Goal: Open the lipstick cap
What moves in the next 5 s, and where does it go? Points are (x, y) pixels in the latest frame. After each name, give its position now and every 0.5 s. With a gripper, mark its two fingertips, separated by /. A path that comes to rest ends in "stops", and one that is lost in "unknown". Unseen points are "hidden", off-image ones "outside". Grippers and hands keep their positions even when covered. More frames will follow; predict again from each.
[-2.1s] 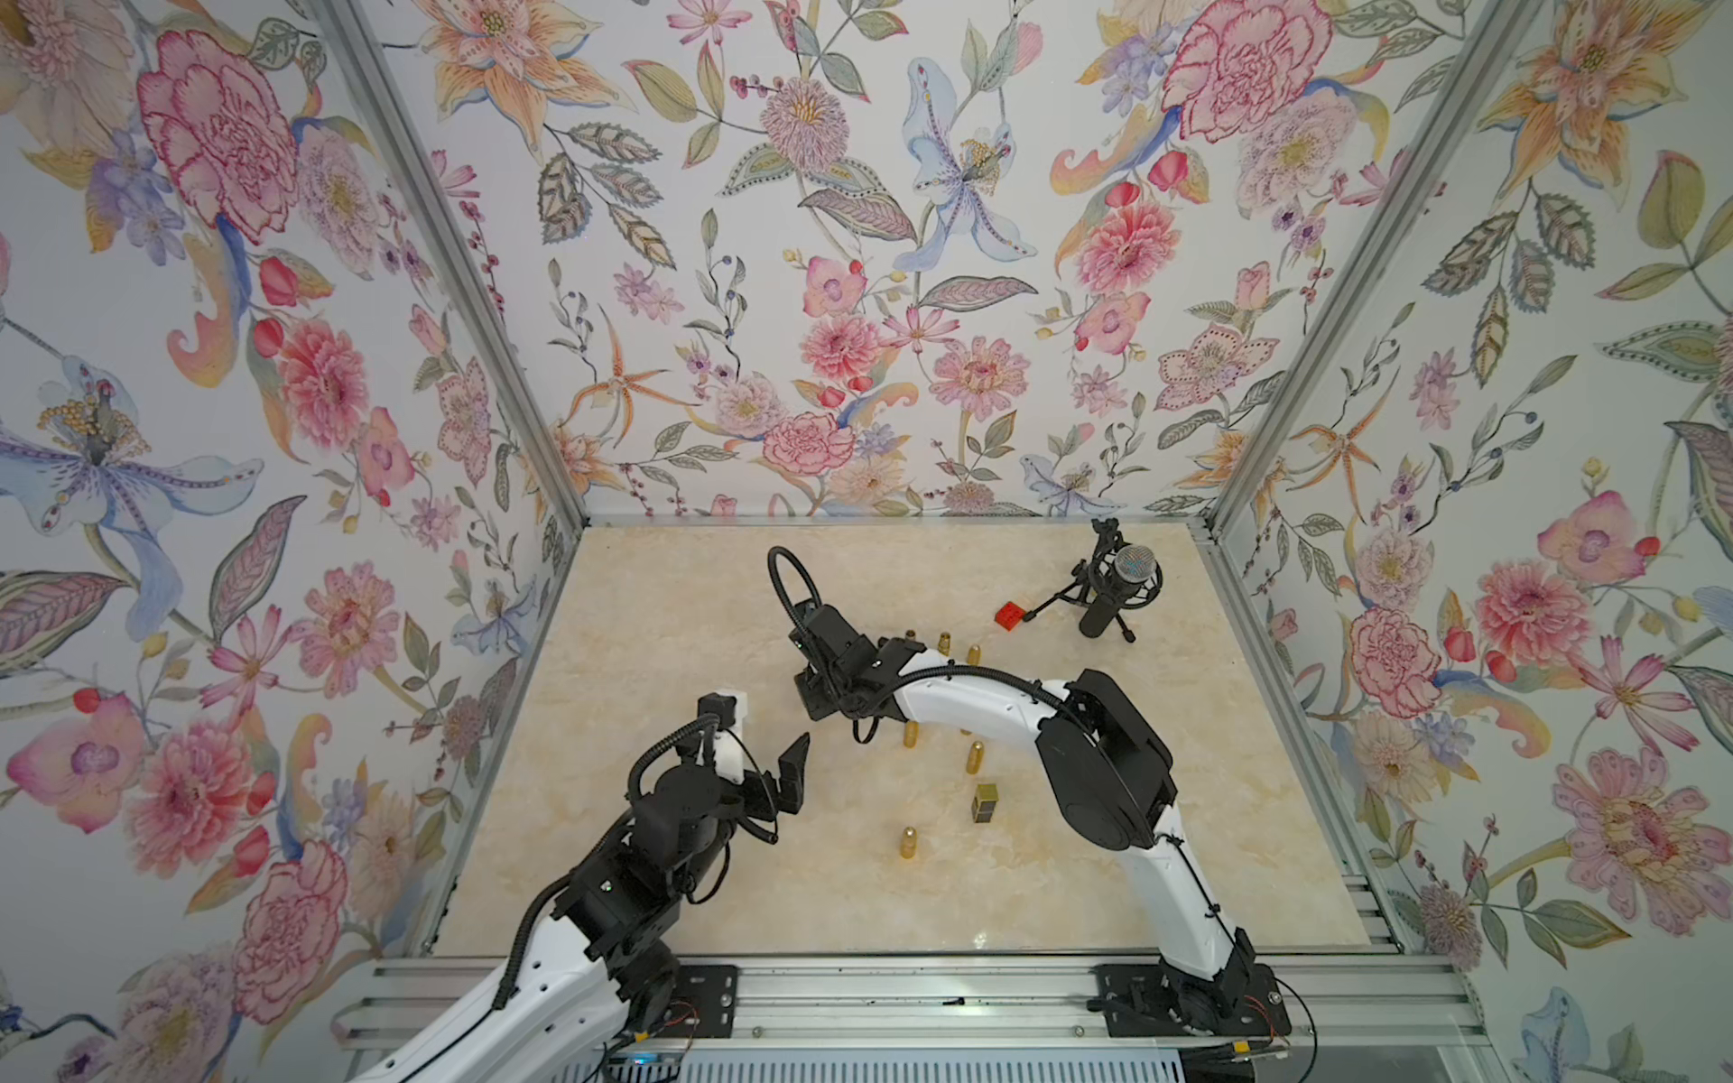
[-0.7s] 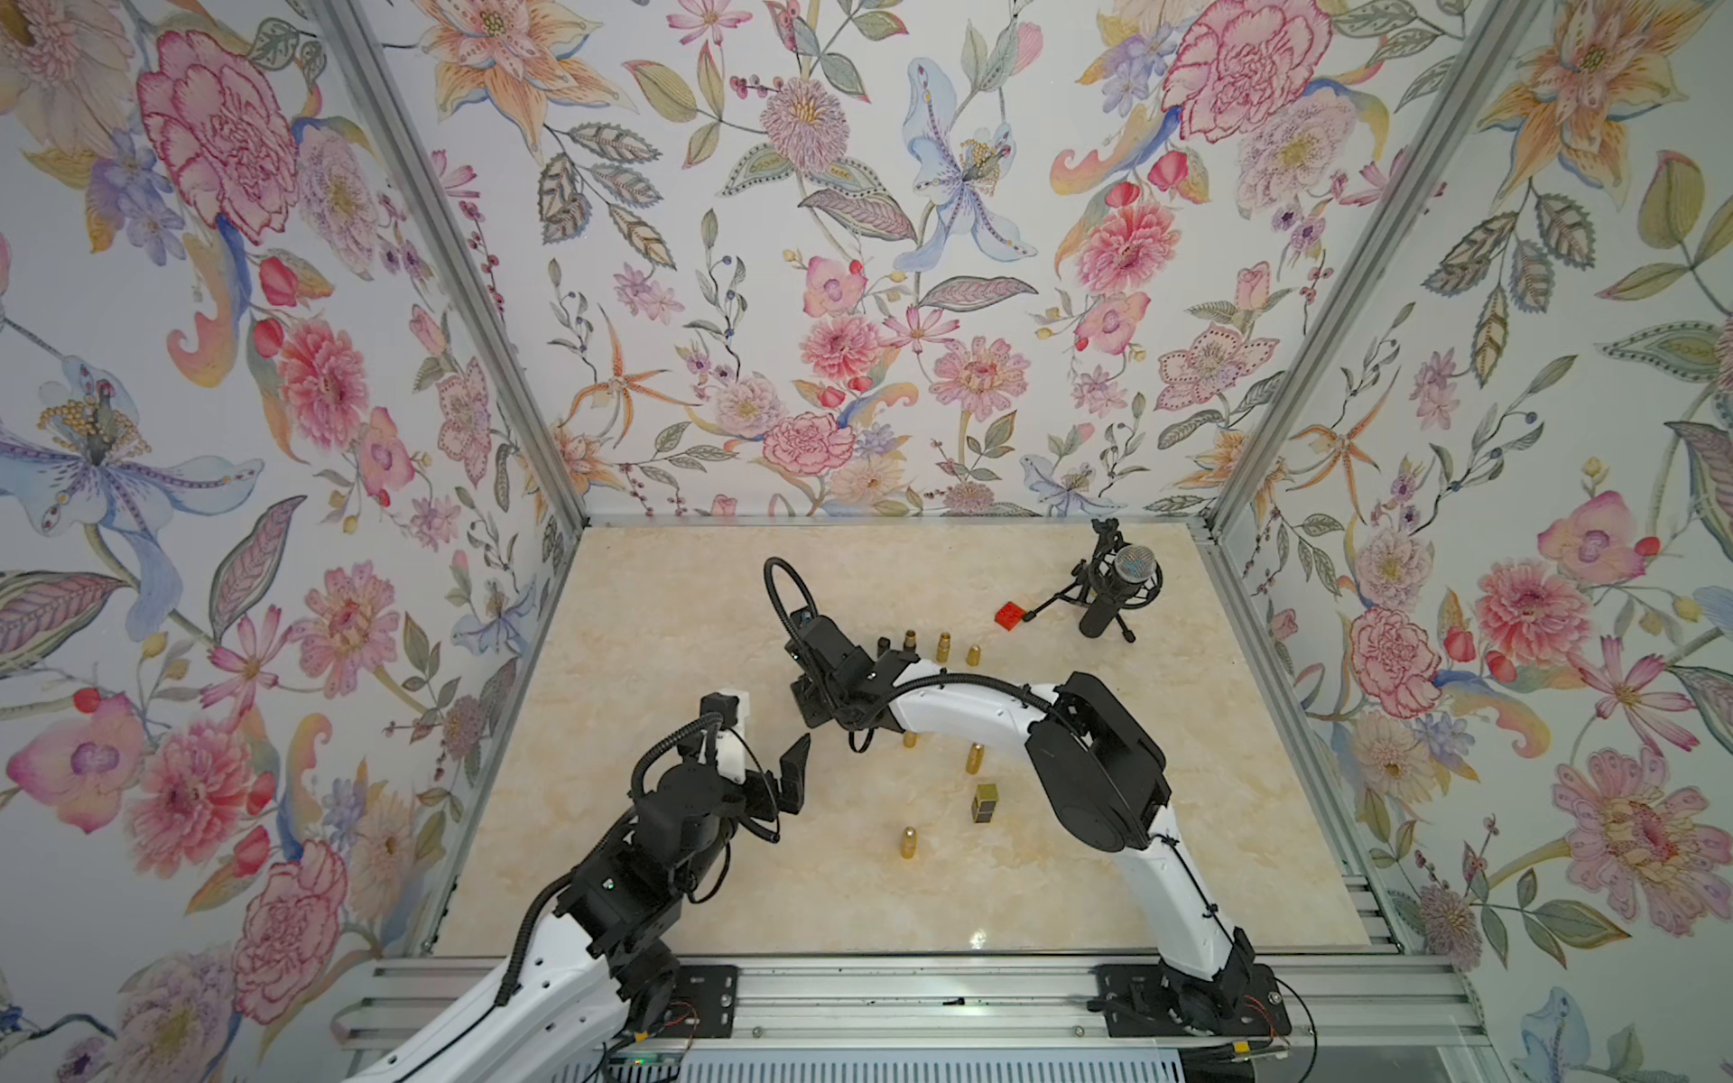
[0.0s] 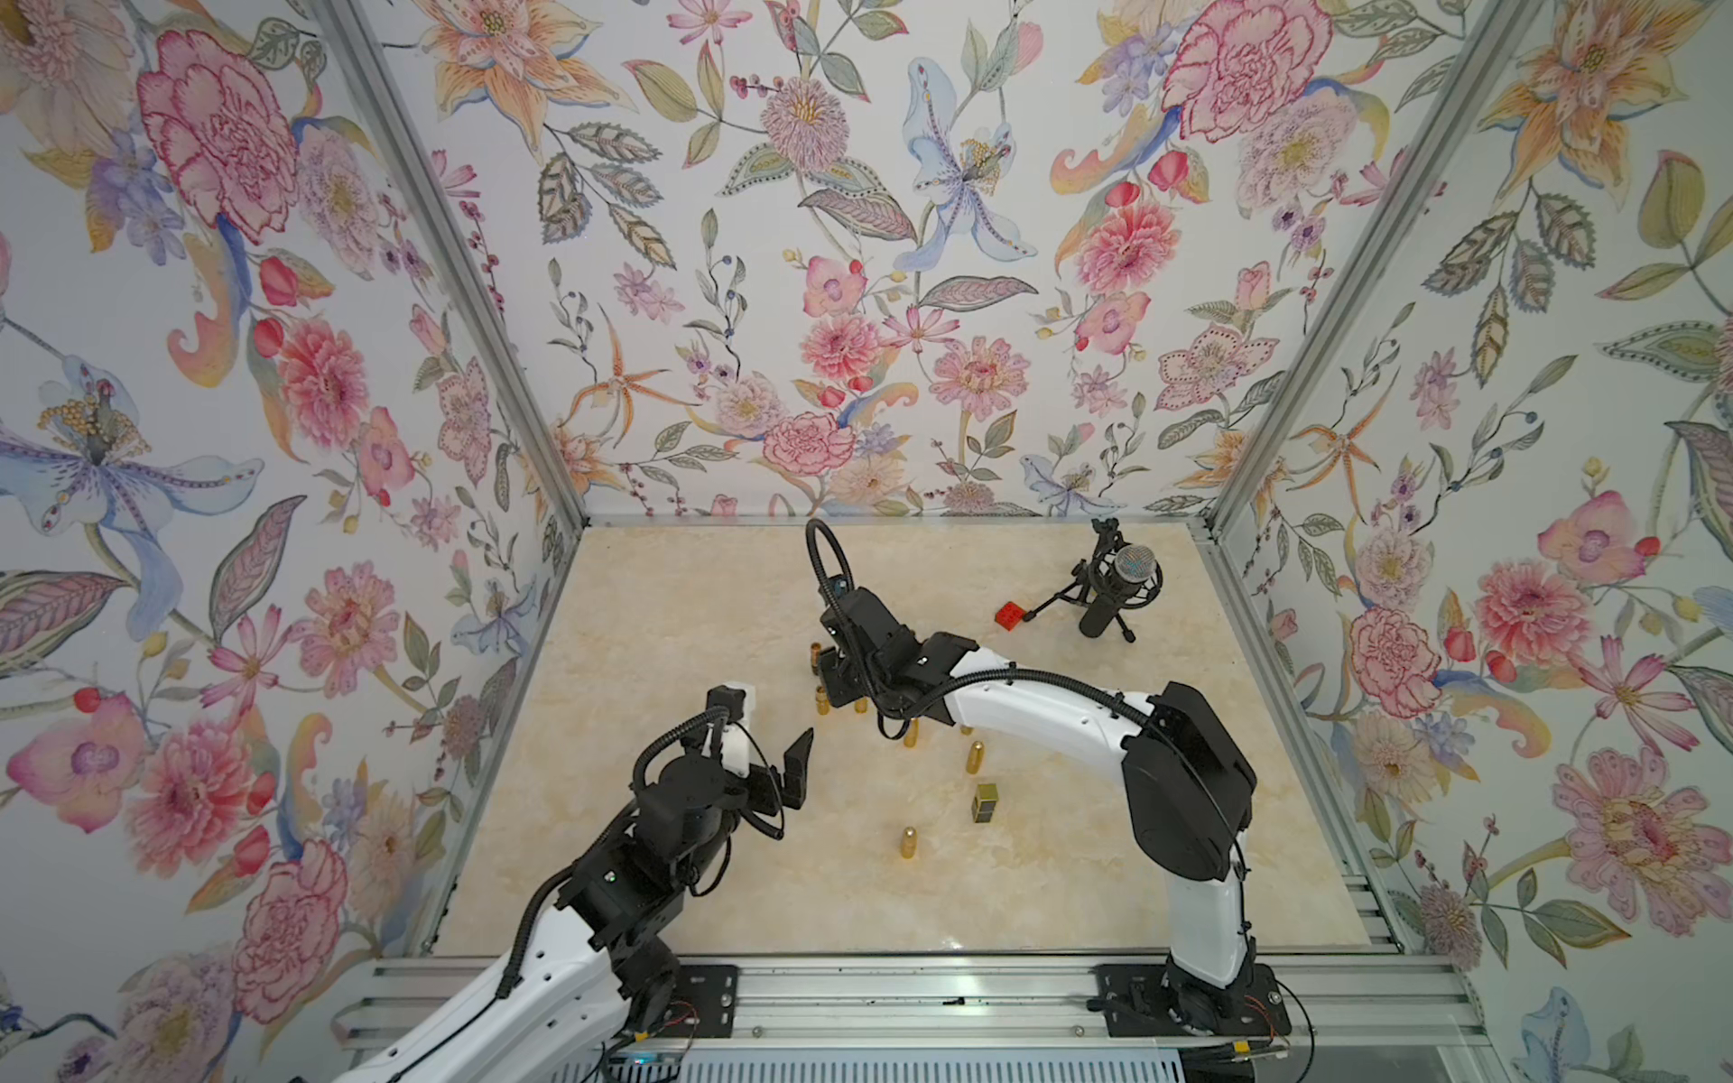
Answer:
gold lipstick cap 2: (910, 726) (910, 726) hidden hidden hidden hidden (907, 701) (905, 711) (904, 712) (904, 712) (906, 691)
left gripper: (739, 707)/(812, 728) (771, 703)/(840, 734) (787, 700)/(854, 734) (796, 699)/(861, 734) (796, 699)/(861, 734) (796, 699)/(859, 734) (838, 708)/(887, 748) (878, 707)/(912, 736) (891, 714)/(909, 728) stops
right gripper: (823, 696)/(848, 693) (889, 693)/(916, 690) (894, 723)/(921, 720) (899, 739)/(921, 736) (902, 739)/(918, 736) (902, 734)/(918, 732) (899, 703)/(913, 710) (899, 706)/(910, 714) (899, 707)/(910, 715) (899, 707)/(910, 715) (893, 685)/(904, 699)

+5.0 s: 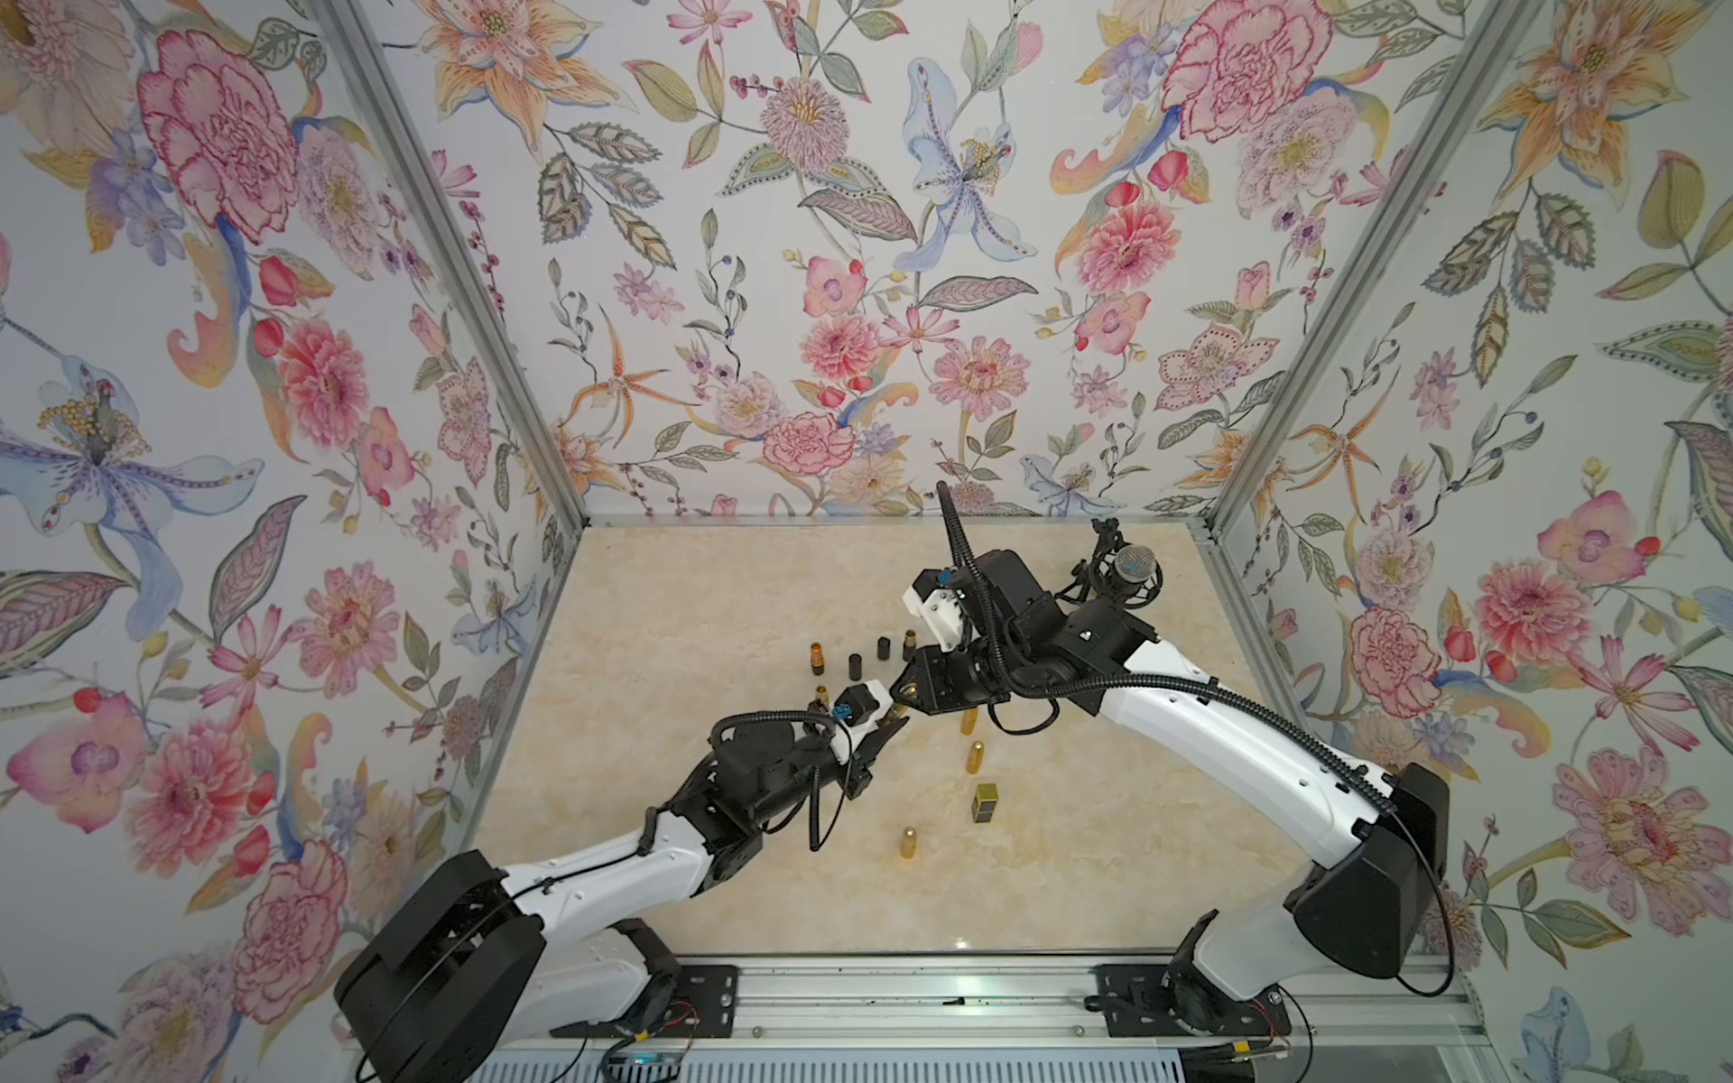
gold lipstick base 2: (891, 717) (880, 723) (850, 726) (845, 723) (845, 723) (845, 723) (845, 723) (854, 719) (860, 712) stops
gold lipstick cap 2: (904, 693) (934, 658) hidden hidden hidden hidden (921, 704) (921, 704) hidden hidden hidden
left gripper: (888, 712)/(904, 720) (875, 726)/(888, 736) (848, 728)/(866, 736) (842, 726)/(858, 736) (842, 726)/(858, 736) (842, 726)/(858, 736) (842, 726)/(858, 736) (851, 722)/(870, 733) (855, 714)/(876, 725) stops
right gripper: (891, 688)/(902, 701) (918, 653)/(929, 666) (931, 699)/(945, 701) (913, 723)/(926, 720) (912, 722)/(927, 719) (907, 715)/(929, 713) (903, 697)/(927, 696) (902, 662)/(914, 689) (887, 671)/(902, 696) (867, 687)/(883, 712) (858, 693)/(873, 715)

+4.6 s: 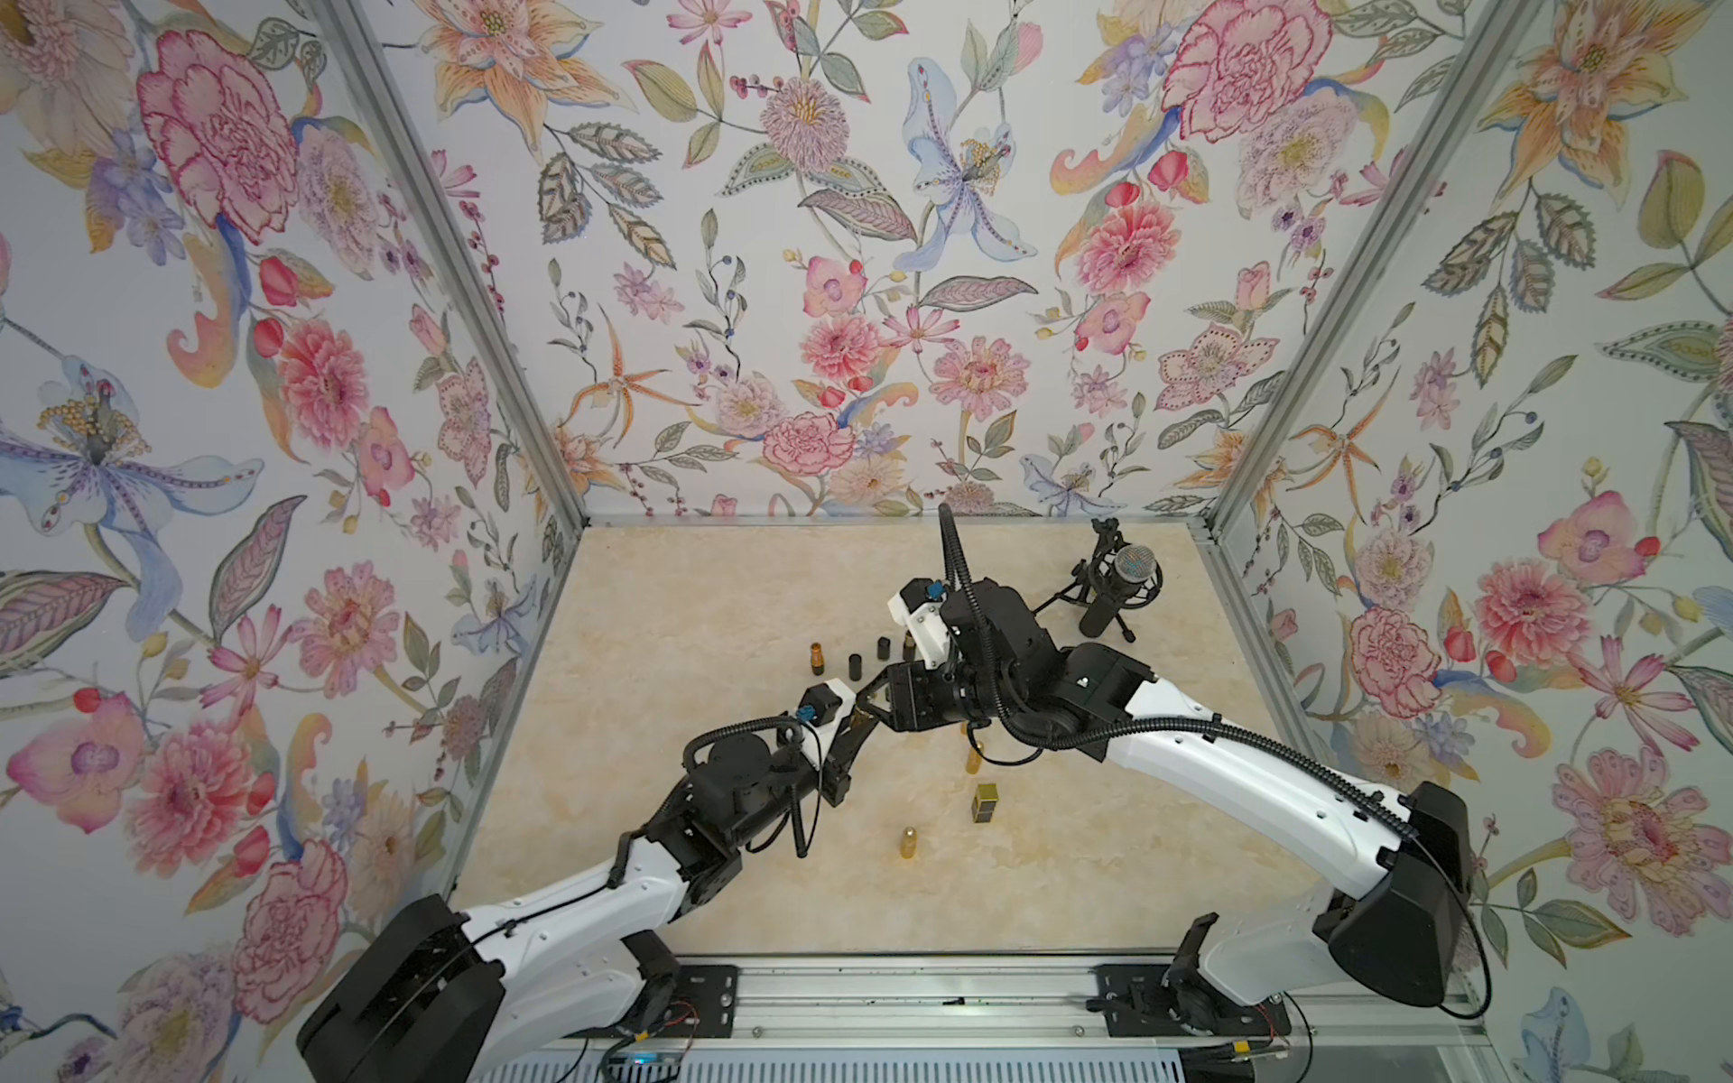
left gripper: (858, 709)/(877, 720) (860, 707)/(879, 718) (860, 706)/(880, 718) (844, 700)/(884, 727) (828, 694)/(888, 735) (798, 697)/(864, 735) (780, 704)/(848, 736) (780, 704)/(848, 736) (780, 704)/(848, 736) (787, 700)/(853, 734) (802, 693)/(865, 730)
right gripper: (858, 696)/(875, 720) (858, 692)/(873, 712) (862, 693)/(873, 706) (872, 688)/(884, 701) (881, 683)/(895, 696) (883, 699)/(896, 704) (883, 712)/(896, 712) (883, 715)/(897, 712) (882, 720)/(902, 718) (900, 714)/(925, 712) (944, 696)/(971, 696)

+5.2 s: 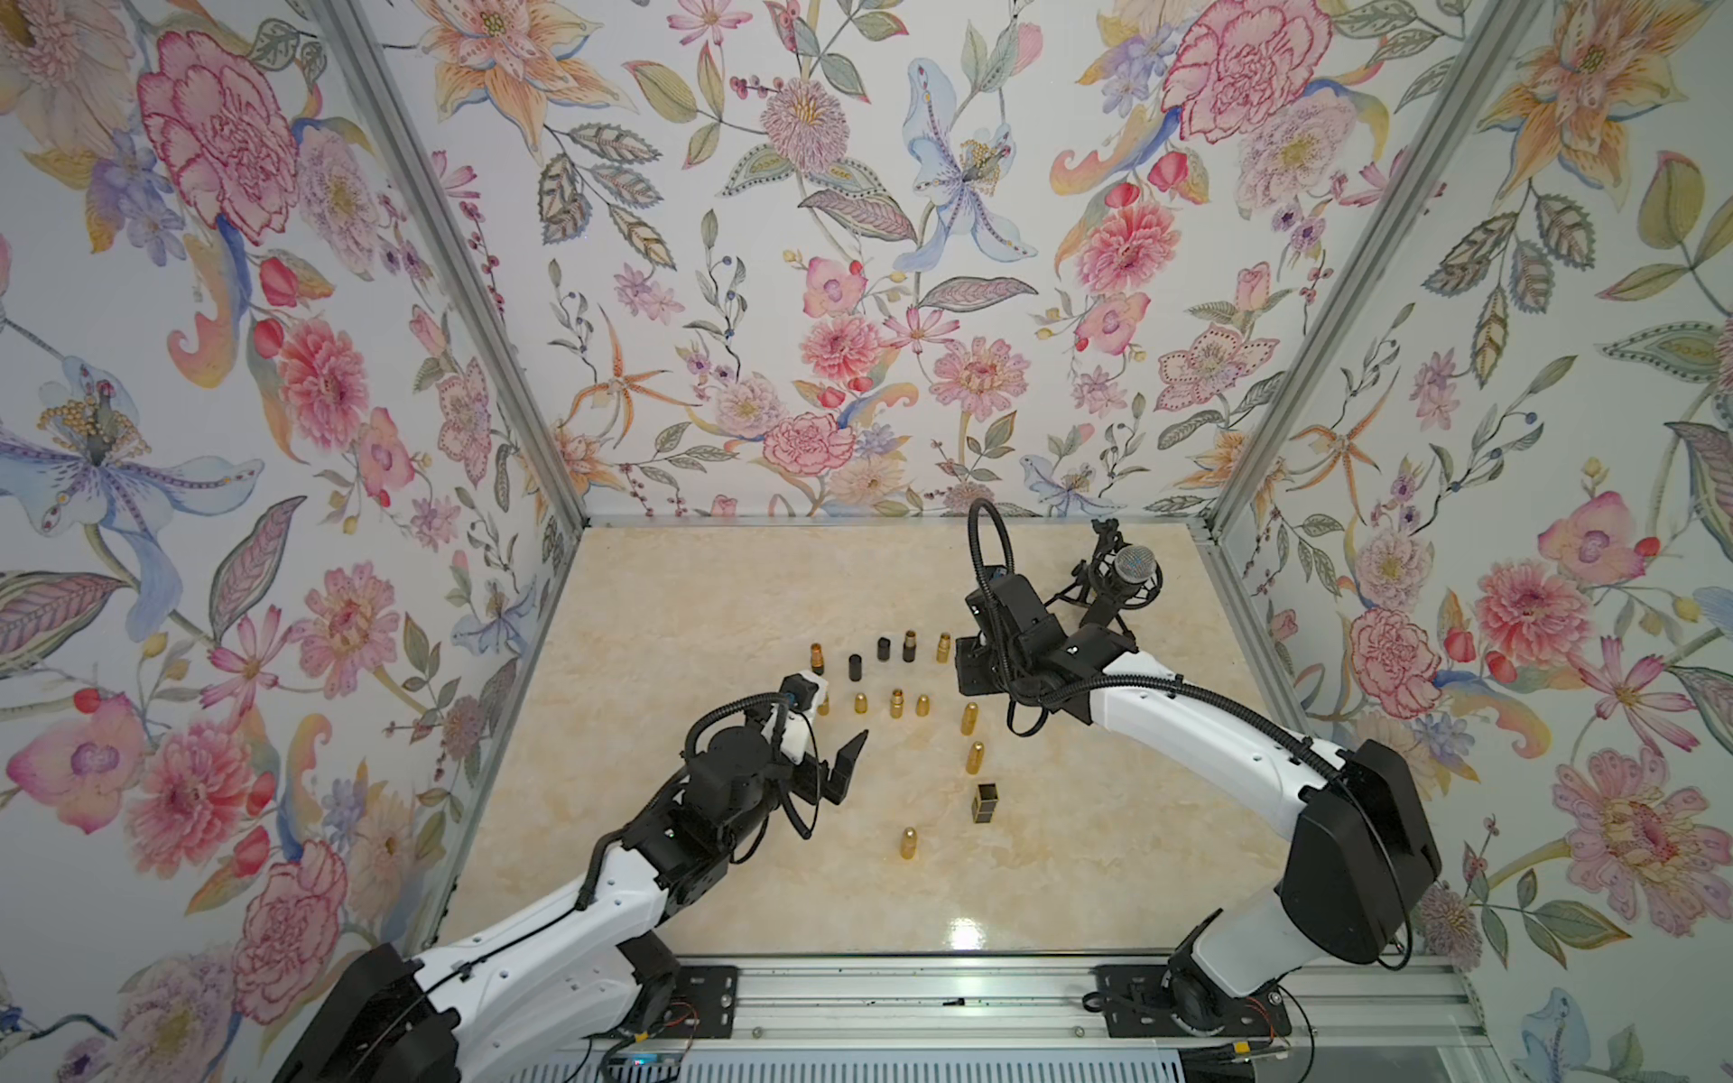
gold lipstick base 3: (967, 723) (967, 723) hidden hidden hidden hidden (926, 705) (915, 709) stops
gold lipstick cap 3: (969, 712) hidden hidden hidden hidden hidden (937, 694) (929, 699) (929, 697) (931, 690) (949, 671)
left gripper: (807, 690)/(869, 728) (831, 685)/(891, 728) (831, 685)/(891, 728) (828, 684)/(889, 726) (824, 683)/(886, 724) (852, 681)/(904, 723) (888, 682)/(926, 723) (909, 693)/(936, 721) (915, 704)/(931, 715) (913, 704)/(929, 715) (898, 712)/(915, 723)
right gripper: (959, 690)/(986, 690) (959, 726)/(986, 726) (959, 726)/(975, 726) (957, 723)/(974, 723) (956, 721)/(972, 721) (944, 705)/(958, 711) (930, 688)/(941, 702) (923, 690)/(934, 704) (922, 690)/(933, 703) (918, 685)/(929, 699) (932, 669)/(944, 682)

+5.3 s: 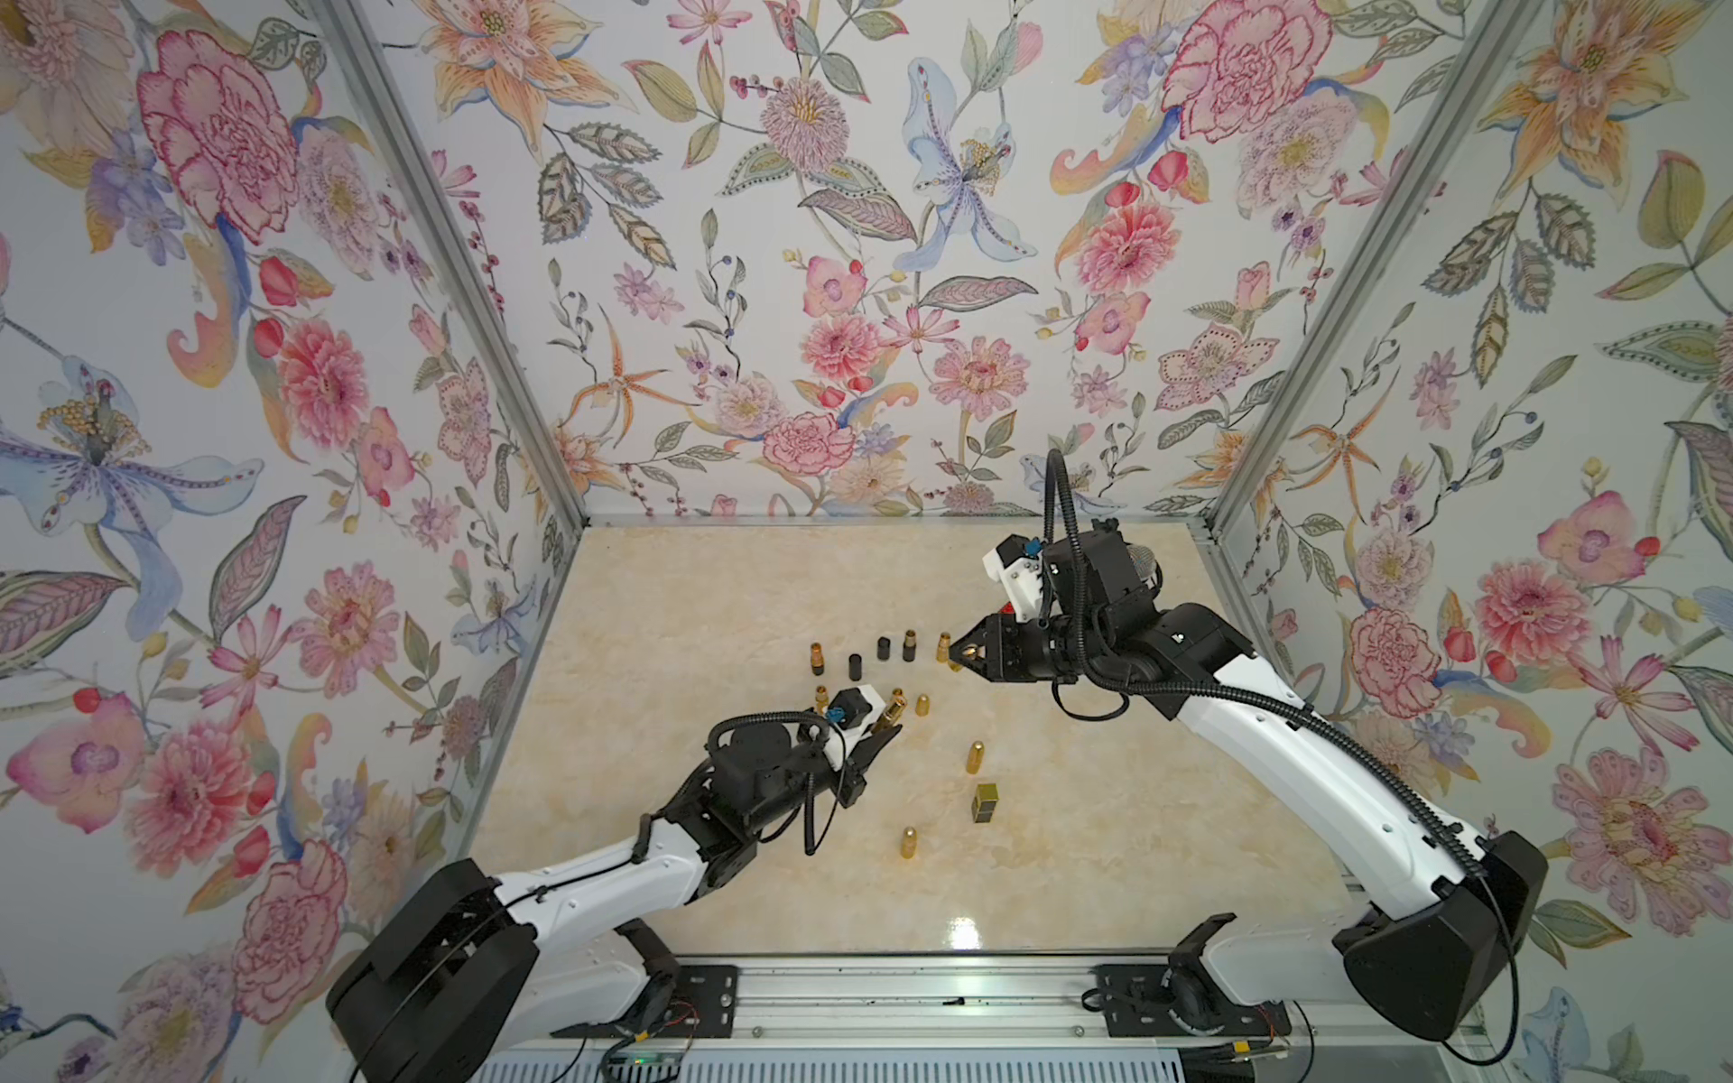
gold lipstick base 3: (891, 715) (888, 707) (888, 707) (888, 707) (888, 707) (901, 689) stops
gold lipstick cap 3: (969, 653) hidden hidden hidden (986, 704) hidden hidden (986, 704) stops
left gripper: (885, 717)/(902, 728) (880, 709)/(899, 720) (880, 709)/(899, 720) (880, 709)/(899, 720) (880, 709)/(899, 720) (893, 694)/(912, 705) (898, 689)/(917, 698) stops
right gripper: (950, 650)/(964, 663) (980, 704)/(994, 707) (974, 710)/(989, 711) (967, 712)/(991, 712) (964, 697)/(991, 697) (923, 678)/(943, 701) (906, 673)/(923, 697) stops

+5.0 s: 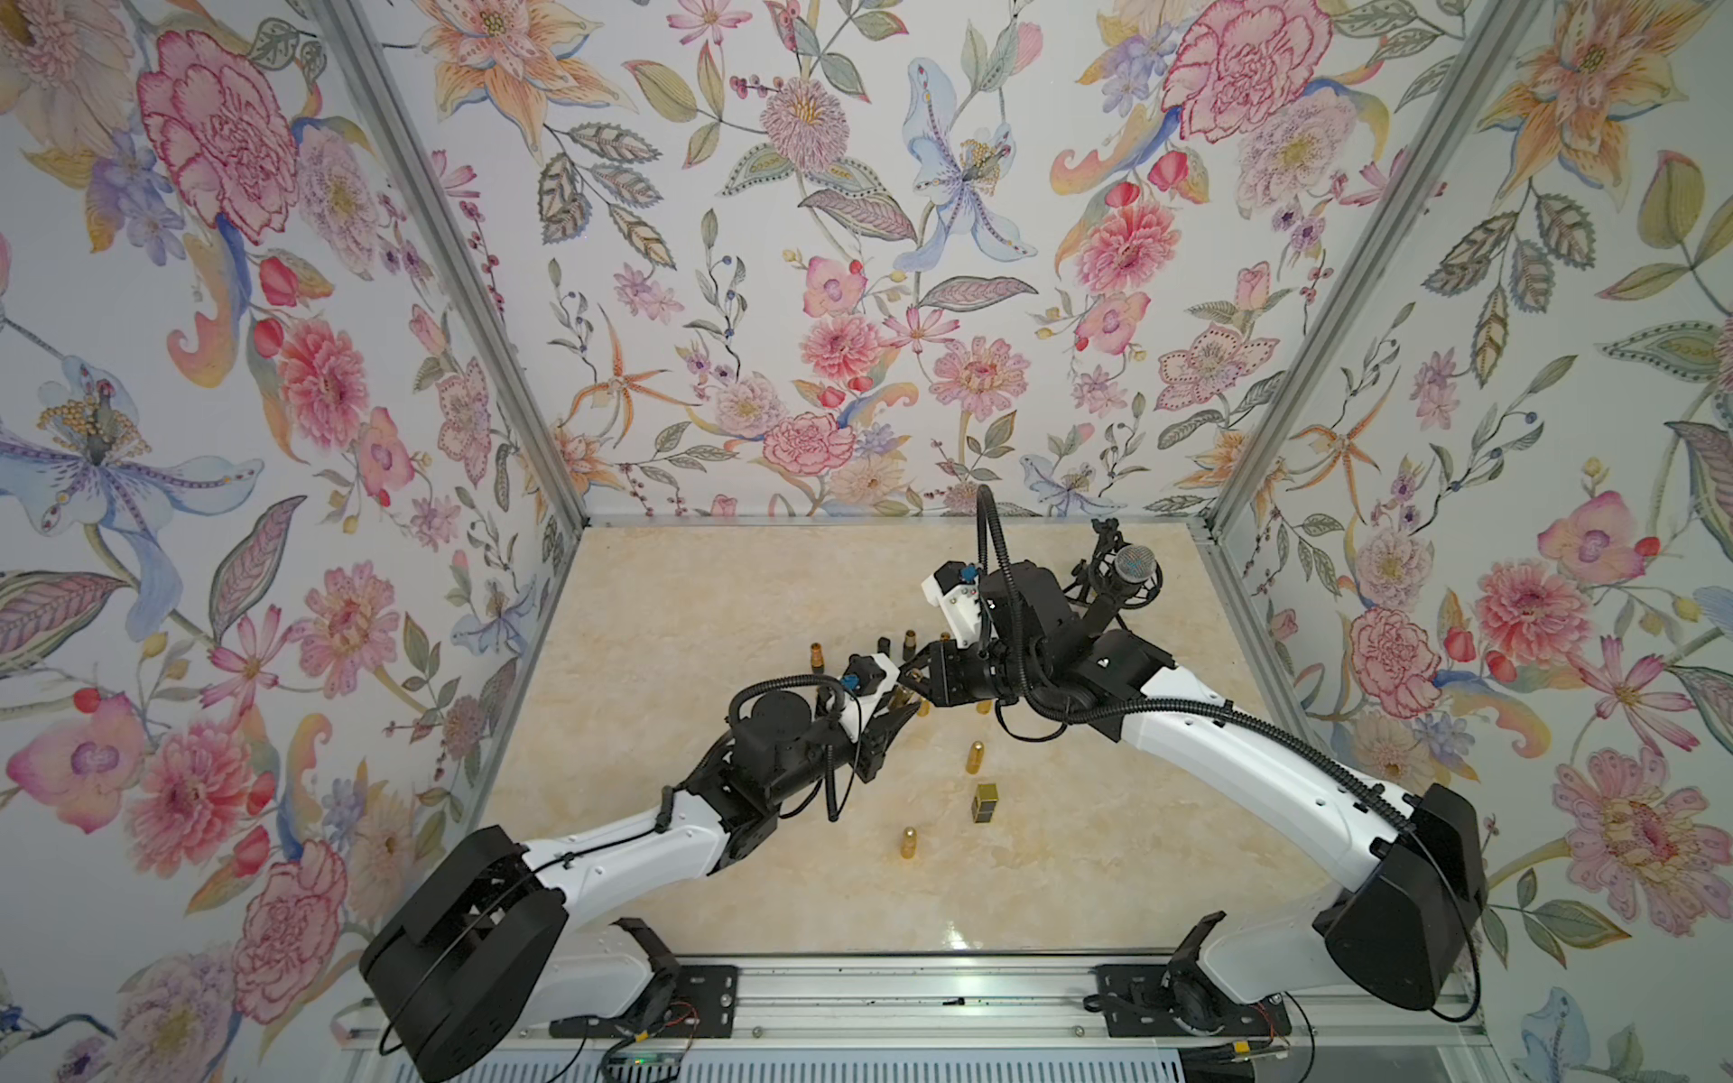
gold lipstick base 3: (910, 680) (929, 674) hidden hidden hidden hidden hidden hidden hidden (953, 699) (953, 699)
left gripper: (894, 680)/(921, 704) (872, 669)/(929, 715) (842, 669)/(902, 712) (834, 669)/(898, 708) (831, 669)/(896, 707) (831, 669)/(896, 707) (831, 669)/(896, 707) (836, 672)/(899, 713) (845, 679)/(904, 722) stops
right gripper: (902, 674)/(913, 688) (929, 653)/(940, 669) (950, 693)/(964, 696) (949, 699)/(962, 700) (944, 703)/(957, 703) (938, 705)/(954, 705) (935, 706)/(957, 706) (941, 721)/(966, 721) (952, 746)/(978, 744) (959, 762)/(985, 759) (959, 764)/(982, 761)

